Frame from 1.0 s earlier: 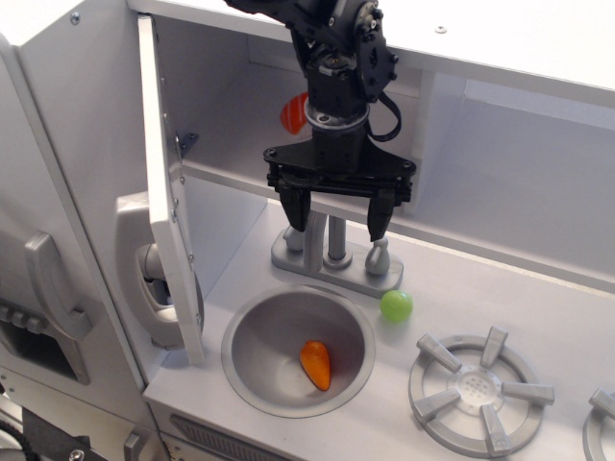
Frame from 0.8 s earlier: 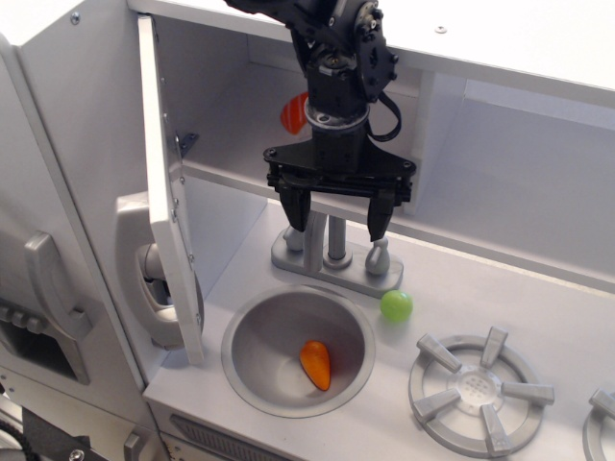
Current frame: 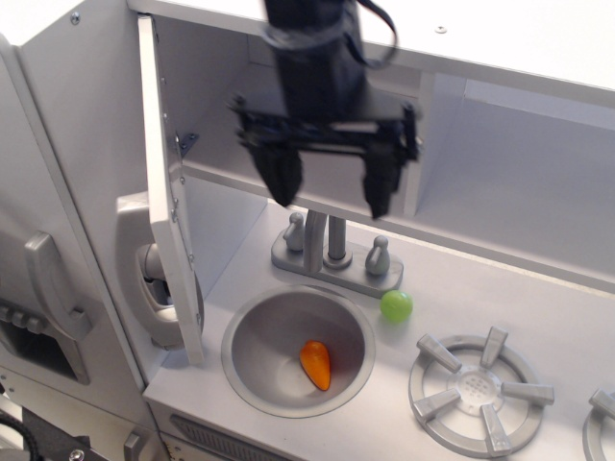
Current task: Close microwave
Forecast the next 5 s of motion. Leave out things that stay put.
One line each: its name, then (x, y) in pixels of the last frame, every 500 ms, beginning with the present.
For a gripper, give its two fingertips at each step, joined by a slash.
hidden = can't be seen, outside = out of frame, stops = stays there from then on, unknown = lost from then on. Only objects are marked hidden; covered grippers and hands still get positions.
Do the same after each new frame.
white microwave door: (169, 190) (169, 190) (169, 190) (169, 190) (200, 185) (251, 155) (264, 147) (265, 146) (265, 146) (271, 141) (283, 129)
black gripper: (285, 206)/(378, 217) (187, 153)/(284, 157) (100, 114)/(199, 110) (121, 186)/(219, 182) (182, 187)/(276, 178) (280, 194)/(378, 185) (293, 242)/(401, 245) (215, 235)/(305, 246) (194, 207)/(275, 214) (226, 165)/(302, 166) (254, 152)/(330, 148)

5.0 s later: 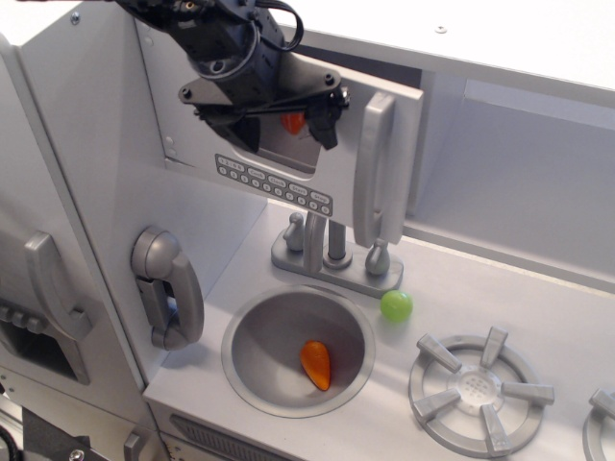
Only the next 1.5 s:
black gripper: (254, 152)/(330, 148) (258, 141)/(336, 136) (240, 156)/(321, 158) (136, 211)/(211, 224)

